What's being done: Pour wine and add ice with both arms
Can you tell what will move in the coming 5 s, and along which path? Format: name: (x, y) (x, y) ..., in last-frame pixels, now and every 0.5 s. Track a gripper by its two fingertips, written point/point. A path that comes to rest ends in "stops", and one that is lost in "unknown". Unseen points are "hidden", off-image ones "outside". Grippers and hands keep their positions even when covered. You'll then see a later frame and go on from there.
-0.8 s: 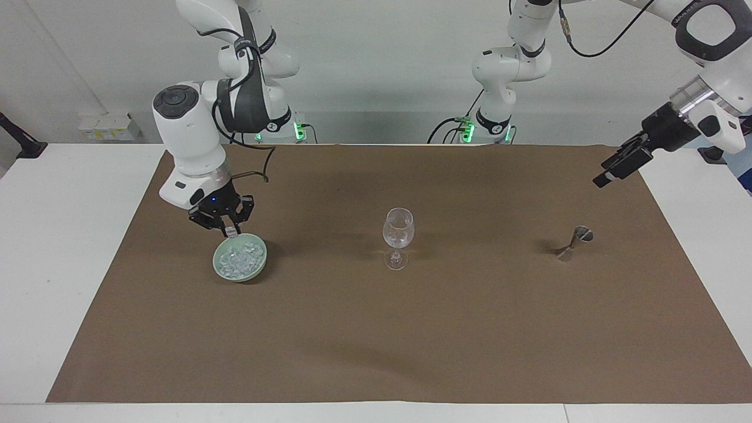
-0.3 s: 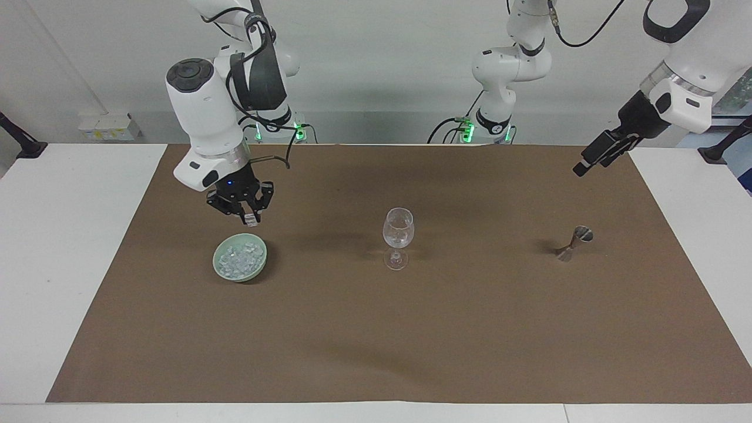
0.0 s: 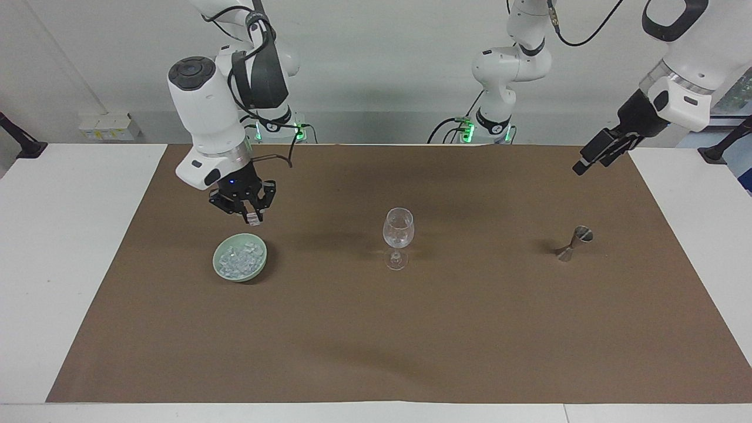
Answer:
clear ice cube: (254, 219) (302, 208) (346, 204) (382, 201) (395, 208) (397, 211) (399, 214) (401, 214) (405, 213) (407, 213) (401, 230)
robot's left gripper: (574, 157)/(609, 156) (583, 140)/(624, 142) (580, 134)/(622, 134) (584, 135)/(626, 136) stops
robot's right gripper: (281, 213)/(292, 212) (325, 199)/(335, 198) (365, 199)/(375, 198) (376, 205)/(387, 204) (388, 210)/(398, 209) (392, 213)/(402, 212) (393, 217)/(403, 216) (396, 218)/(406, 217) (396, 218)/(408, 216) (390, 217)/(414, 214) (389, 217)/(415, 214)

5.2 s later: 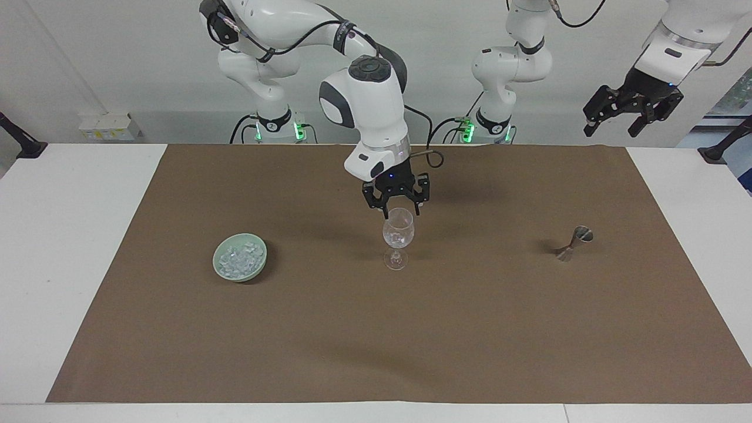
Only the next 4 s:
robot's right gripper: (387, 217)/(416, 214) (378, 218)/(417, 214) (348, 216)/(389, 214) (288, 200)/(330, 206) (236, 178)/(277, 187) (204, 158)/(245, 169) (170, 135)/(212, 143) (153, 130)/(193, 135) (169, 135)/(210, 140)

